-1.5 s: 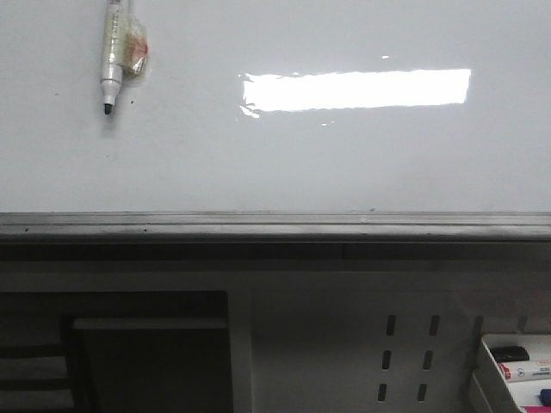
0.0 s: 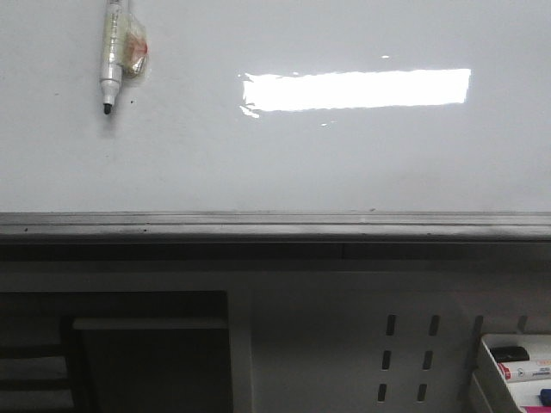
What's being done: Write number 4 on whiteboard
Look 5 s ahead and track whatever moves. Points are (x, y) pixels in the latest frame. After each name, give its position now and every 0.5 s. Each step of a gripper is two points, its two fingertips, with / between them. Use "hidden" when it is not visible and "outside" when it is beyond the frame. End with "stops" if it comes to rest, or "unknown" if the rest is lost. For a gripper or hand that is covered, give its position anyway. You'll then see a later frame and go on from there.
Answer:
white marker with taped red magnet: (120, 46) (120, 46) (120, 46) (120, 46) (120, 46) (120, 47) (177, 72) (296, 97) (362, 72) (364, 66) (357, 67)
left gripper: outside outside outside outside outside (133, 42)/(104, 57) (179, 82)/(164, 83) (287, 126)/(271, 122) (350, 108)/(332, 105) (352, 100)/(335, 97) (350, 103)/(331, 99)
right gripper: outside outside outside outside outside outside outside (501, 36)/(505, 0) (433, 52)/(426, 0) (400, 54)/(374, 3) (396, 50)/(372, 15)

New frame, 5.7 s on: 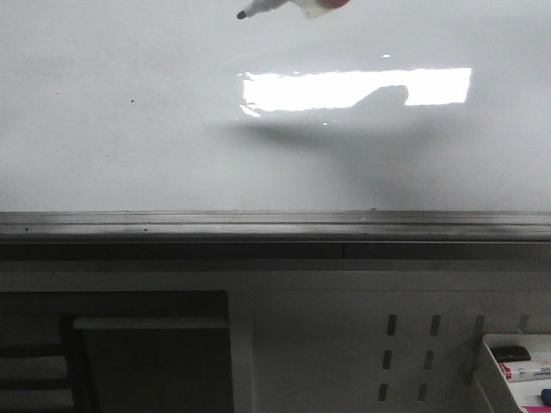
white marker with taped red magnet: hidden (329, 10) (280, 70) (375, 25) (360, 39) (332, 45) (333, 14) (330, 18) (328, 22) (311, 22) (222, 13)
left gripper: outside outside outside outside outside outside outside outside outside (302, 45)/(283, 43) (226, 30)/(210, 31)
right gripper: outside (362, 0)/(346, 0) (307, 59)/(288, 41) (408, 13)/(391, 8) (392, 24)/(374, 14) (368, 29)/(349, 17) (386, 0)/(363, 0) (386, 0)/(363, 0) (387, 0)/(362, 0) (387, 0)/(362, 0) outside

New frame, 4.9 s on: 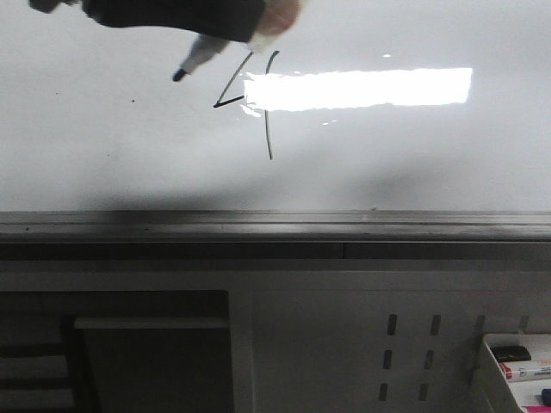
white marker with taped red magnet: (254, 8) (96, 33) (145, 49) (163, 54) (155, 56) (143, 59) stops
left gripper: (257, 24)/(239, 26) (106, 52)/(90, 52) (149, 71)/(133, 67) (166, 76)/(150, 73) outside outside outside outside outside outside outside

